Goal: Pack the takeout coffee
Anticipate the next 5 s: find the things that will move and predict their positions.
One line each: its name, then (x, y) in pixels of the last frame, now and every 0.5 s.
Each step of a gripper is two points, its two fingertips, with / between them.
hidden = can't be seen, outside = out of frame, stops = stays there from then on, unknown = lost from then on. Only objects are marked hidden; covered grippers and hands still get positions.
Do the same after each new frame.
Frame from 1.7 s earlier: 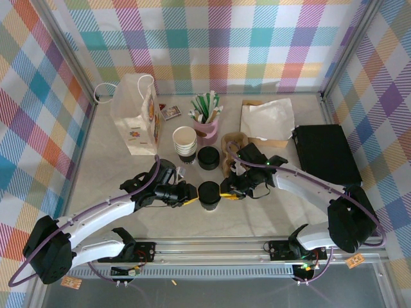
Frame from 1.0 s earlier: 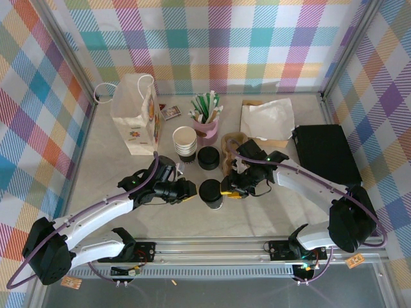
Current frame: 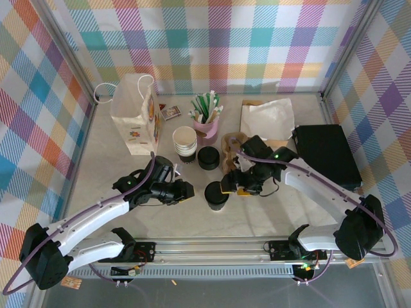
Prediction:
robot's left gripper: (190, 196)/(194, 194) (186, 196)/(190, 194) (183, 196)/(188, 194) (183, 196)/(188, 194) (184, 197)/(188, 195) (186, 197)/(190, 196) (180, 201)/(185, 199) (177, 201)/(182, 199) stops
robot's right gripper: (223, 191)/(238, 193) (212, 191)/(228, 179) (213, 199)/(227, 184) (212, 198)/(228, 186) (215, 199)/(230, 192) (214, 195)/(230, 189) (208, 196)/(222, 180) (212, 201)/(222, 182) (212, 202)/(221, 183) (213, 200)/(223, 184) (215, 199)/(228, 188)

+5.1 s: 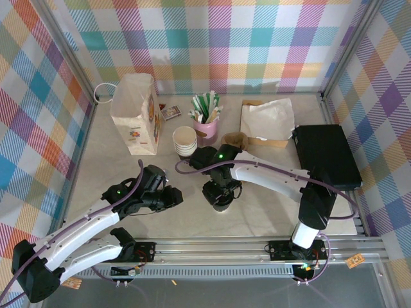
robot's left gripper: (177, 201)/(181, 199) (178, 199)/(183, 197) (180, 198)/(185, 196) (191, 192)/(196, 190) (199, 191)/(203, 189) (204, 194)/(208, 192) (205, 198)/(209, 196) stops
robot's right gripper: (215, 199)/(229, 188) (213, 198)/(230, 191) (210, 197)/(231, 190) (231, 186)/(242, 186) (236, 192)/(242, 194) (231, 193)/(237, 195) (231, 194)/(236, 197) (229, 195)/(235, 198) stops

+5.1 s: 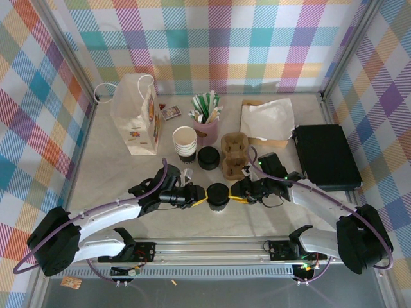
robot's left gripper: (204, 199)/(207, 197) (204, 198)/(207, 196) (203, 197)/(207, 195) (203, 195)/(208, 193) (195, 191)/(200, 189) (187, 185)/(193, 184) (169, 186)/(177, 184) (151, 189)/(164, 186) (137, 195)/(154, 191) (130, 202)/(151, 196) (128, 206)/(153, 199)
robot's right gripper: (229, 196)/(233, 199) (230, 195)/(235, 198) (231, 194)/(236, 197) (232, 192)/(238, 195) (235, 177)/(242, 179) (233, 168)/(241, 166) (218, 178)/(227, 166) (215, 191)/(219, 167) (215, 193)/(216, 169) (217, 195)/(217, 171) (219, 197)/(219, 173)

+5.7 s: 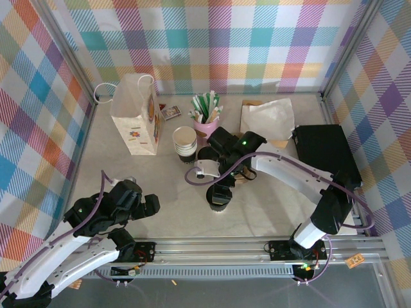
black lidded coffee cup: (218, 198) (218, 198) (219, 198) (219, 198) (219, 198) (220, 196) (221, 194) (228, 189) (258, 176) (288, 164) (287, 161)
robot's left gripper: (130, 209)/(154, 203) (130, 209)/(155, 203) (131, 209)/(155, 203) (132, 208)/(157, 202) (132, 208)/(157, 202) (132, 208)/(157, 202) (133, 205)/(158, 200) (137, 185)/(163, 183) (164, 159)/(190, 163) (193, 146)/(216, 151) (205, 143)/(227, 148)
robot's right gripper: (215, 199)/(214, 175) (218, 205)/(217, 182) (219, 204)/(218, 183) (219, 204)/(218, 184) (220, 206)/(219, 186) (219, 205)/(220, 187) (217, 199)/(225, 184) (217, 188)/(230, 176) (248, 162)/(266, 156) (281, 155)/(300, 156) (281, 152)/(299, 154)

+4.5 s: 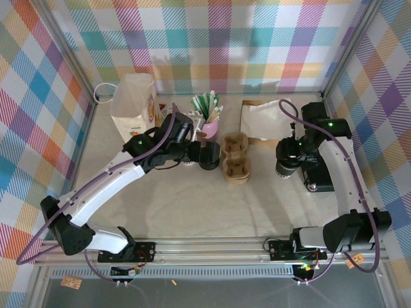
robot's left gripper: (194, 146)/(217, 150) (205, 143)/(227, 148) (210, 137)/(232, 144) (202, 139)/(225, 145) (201, 138)/(224, 144) (199, 139)/(222, 144) (199, 140)/(222, 145) (198, 140)/(221, 144) (194, 139)/(217, 144) (191, 141)/(215, 146) (189, 143)/(213, 147)
robot's right gripper: (281, 155)/(300, 156) (281, 152)/(299, 154) (282, 151)/(299, 153) (281, 151)/(298, 153) (282, 150)/(299, 152) (285, 152)/(302, 155) (286, 153)/(303, 157) stops

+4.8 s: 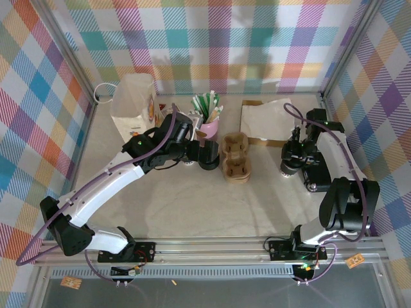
robot's left gripper: (190, 143)/(214, 148) (189, 143)/(213, 147) (174, 134)/(199, 138) (145, 133)/(173, 135) (132, 139)/(161, 137) (122, 146)/(151, 142) (119, 149)/(148, 145) (120, 149)/(149, 147) (123, 146)/(152, 146) (124, 146)/(153, 146) (125, 144)/(155, 144)
robot's right gripper: (286, 158)/(304, 161) (285, 150)/(306, 154) (279, 134)/(304, 135) (254, 135)/(282, 132) (226, 147)/(243, 142) (215, 150)/(231, 145) (228, 147)/(242, 144) (227, 152)/(239, 149) (228, 156)/(240, 153) stops

